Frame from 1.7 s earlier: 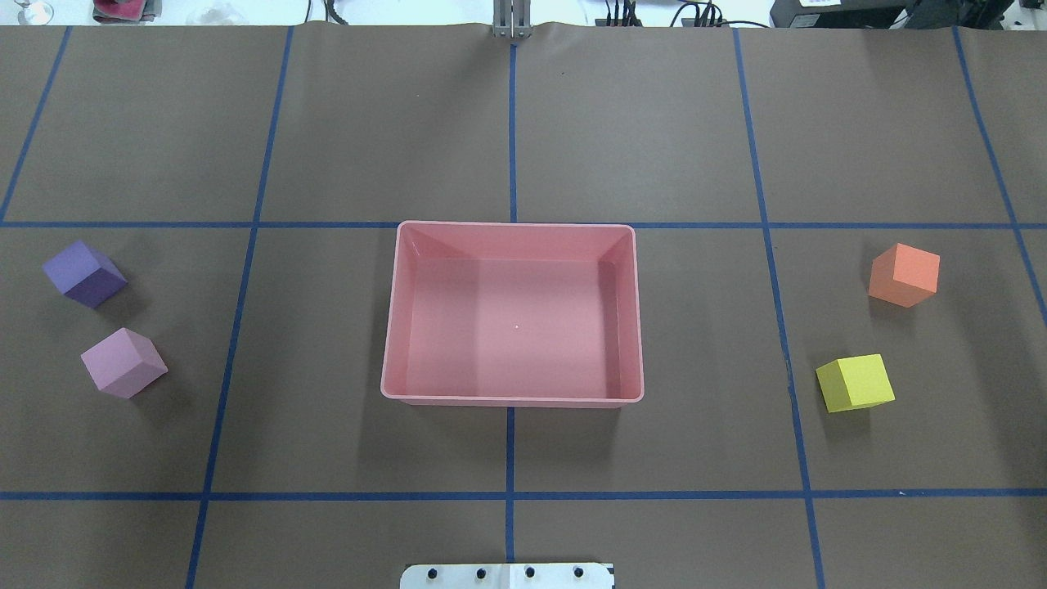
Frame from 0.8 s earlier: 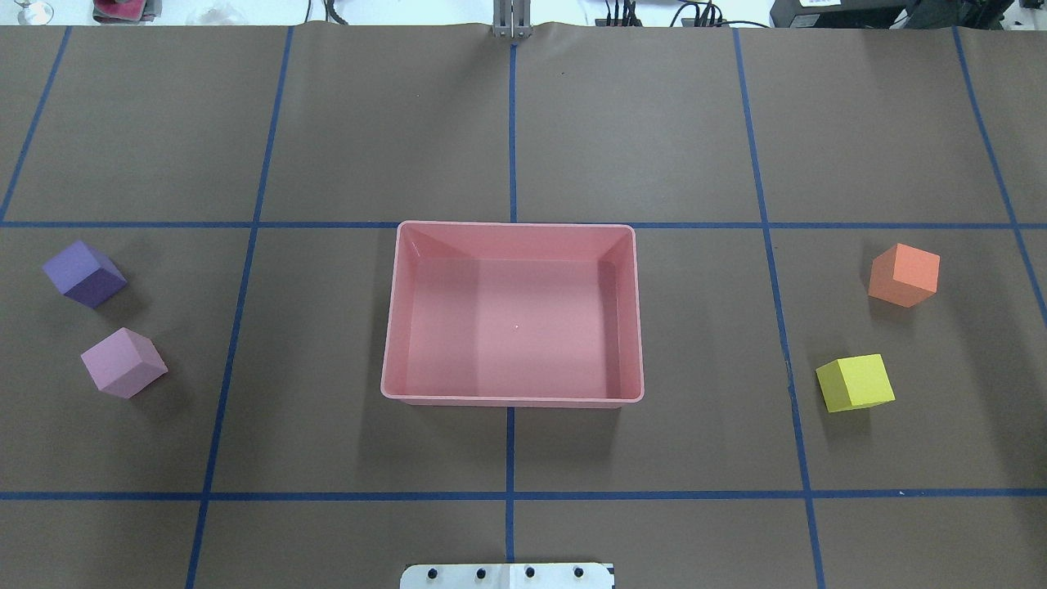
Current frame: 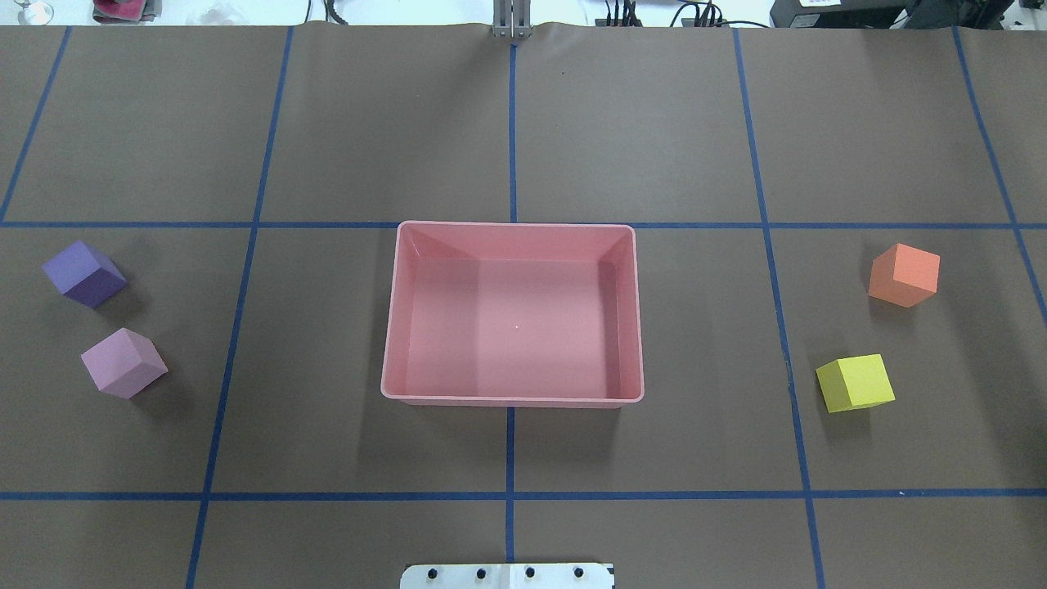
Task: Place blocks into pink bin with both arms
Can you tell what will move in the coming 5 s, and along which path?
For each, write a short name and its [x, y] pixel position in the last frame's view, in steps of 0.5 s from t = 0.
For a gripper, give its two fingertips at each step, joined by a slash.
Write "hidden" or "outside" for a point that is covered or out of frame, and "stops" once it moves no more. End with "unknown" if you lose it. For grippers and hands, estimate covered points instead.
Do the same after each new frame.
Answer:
pink block: [124, 363] [124, 363] [124, 363] [124, 363] [124, 363] [127, 364] [168, 339] [232, 298] [295, 257] [403, 262] [484, 281]
robot's left gripper: outside [11, 265]/[82, 241] [63, 320]/[131, 290] [64, 356]/[130, 325] [77, 370]/[142, 339] [92, 372]/[156, 343] [102, 366]/[146, 346] [127, 344]/[169, 323] [267, 260]/[309, 235] [410, 261]/[450, 229] [455, 289]/[493, 259]
robot's right gripper: outside outside outside outside outside outside outside outside outside [964, 260]/[1021, 265] [883, 309]/[942, 310]

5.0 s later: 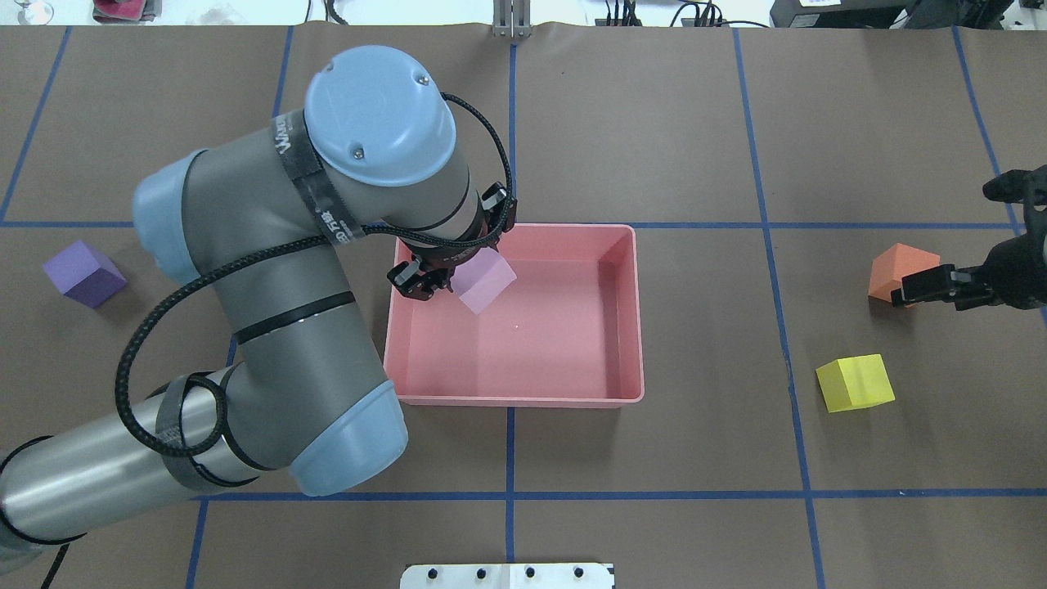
pink block: [483, 280] [497, 296] [511, 312] [525, 328] stops
yellow block: [856, 383] [856, 383] [856, 383] [856, 383] [858, 364] [852, 323] [787, 267] [653, 267] [603, 267] [564, 270] [558, 279]
robot's left gripper: [453, 286]/[491, 256] [467, 309]/[504, 280] [468, 313]/[505, 285] [456, 322]/[515, 277] [451, 314]/[511, 271] [355, 287]/[427, 258] [200, 243]/[280, 235] [86, 220]/[165, 222] outside/[80, 224] outside/[67, 233] [17, 250]/[81, 224]
robot's right gripper: [888, 305]/[947, 306] [841, 350]/[900, 344] [829, 373]/[887, 364] [828, 387]/[885, 377] [839, 372]/[874, 366] [837, 323]/[871, 321] [735, 248]/[778, 248] [626, 262]/[671, 256] [558, 261]/[601, 251] [534, 264]/[577, 252] [522, 259]/[591, 240]

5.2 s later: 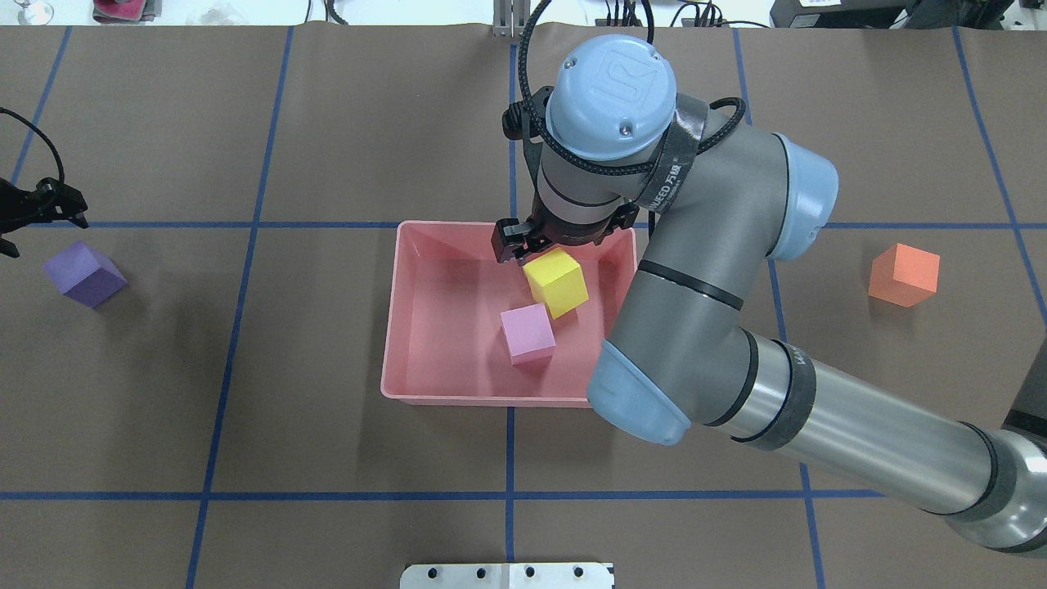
purple block: [85, 273] [85, 273] [85, 273] [88, 275] [91, 261] [81, 227] [125, 173] [155, 142] [182, 133] [207, 130] [231, 128]
robot's left gripper: [23, 251]/[86, 223] [41, 261]/[102, 232] [41, 273]/[101, 243] [60, 286]/[118, 257] [71, 277]/[111, 257] [63, 225]/[108, 206] [104, 178]/[149, 158] [137, 147]/[181, 126] [174, 138]/[217, 114] [204, 138]/[247, 112] [209, 140]/[250, 114]
robot's right gripper: [522, 258]/[591, 238] [533, 238]/[603, 218] [569, 200]/[638, 179] [638, 169]/[703, 144] [693, 151]/[758, 126] [790, 152]/[853, 127] [892, 185]/[959, 179] [905, 201]/[965, 213] [878, 223]/[936, 238] [878, 251]/[937, 265] [887, 258]/[946, 272]

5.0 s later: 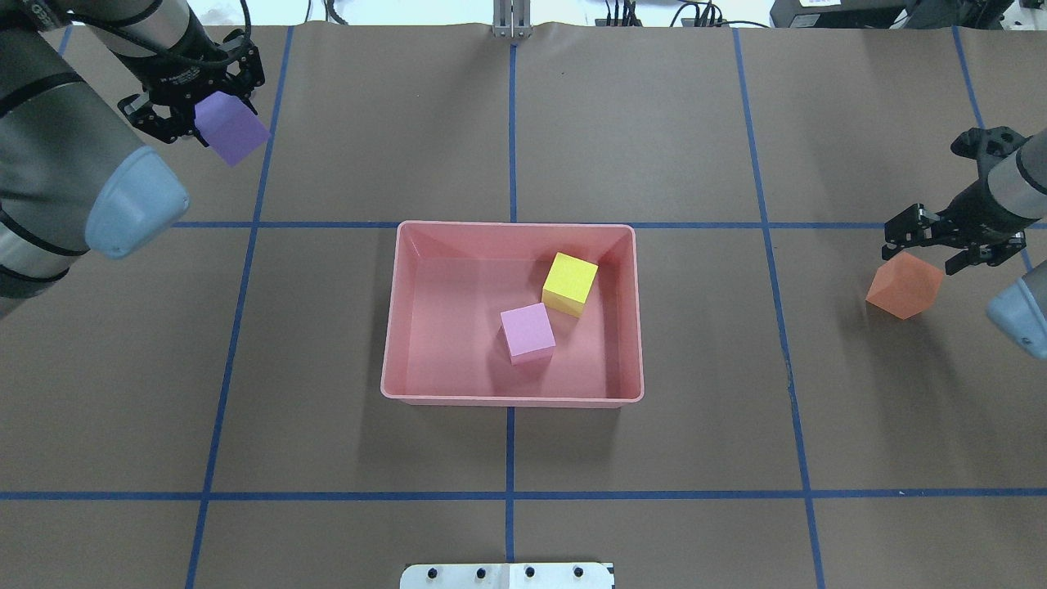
purple block: [231, 128] [235, 132] [236, 134] [273, 149] [365, 172] [457, 203] [496, 250] [515, 274] stops
orange block: [905, 285] [905, 285] [905, 285] [905, 285] [905, 285] [905, 285] [906, 287] [910, 289] [901, 263] [844, 214] [720, 225]
robot's left gripper: [208, 140]/[250, 114] [213, 145]/[255, 119] [212, 145]/[253, 120] [239, 158]/[279, 132] [329, 184]/[366, 156] [441, 211]/[474, 181] [475, 254]/[517, 215] [476, 260]/[528, 213] [463, 244]/[519, 193] [288, 222]/[365, 191] [124, 209]/[211, 203]
robot's right gripper: [885, 257]/[944, 270] [900, 272]/[960, 285] [887, 258]/[946, 277] [887, 265]/[947, 285] [882, 275]/[942, 293] [880, 281]/[940, 299] [884, 284]/[945, 302] [889, 287]/[937, 302] [883, 271]/[924, 284] [818, 209]/[865, 223] [681, 230]/[731, 234]

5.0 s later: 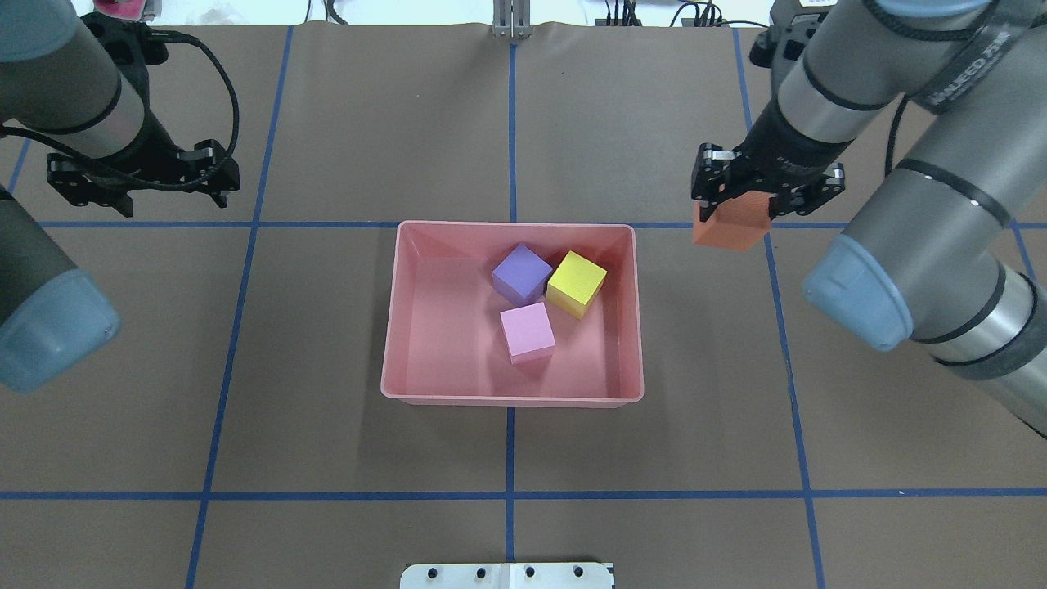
orange block: [731, 218] [595, 306] [521, 323] [478, 344] [480, 314] [481, 306] stops
robot's left gripper: [131, 209]/[217, 203] [98, 210]/[182, 207] [96, 215]/[177, 212] [93, 217]/[172, 213] [91, 216]/[170, 212] [68, 194]/[147, 193] outside/[5, 177] outside outside outside outside
robot's right gripper: [693, 223]/[743, 229] [572, 311]/[619, 304] [488, 327]/[534, 318] [442, 331]/[506, 325] [468, 299]/[540, 291] [682, 205]/[748, 179] [926, 151]/[988, 115] outside outside outside outside

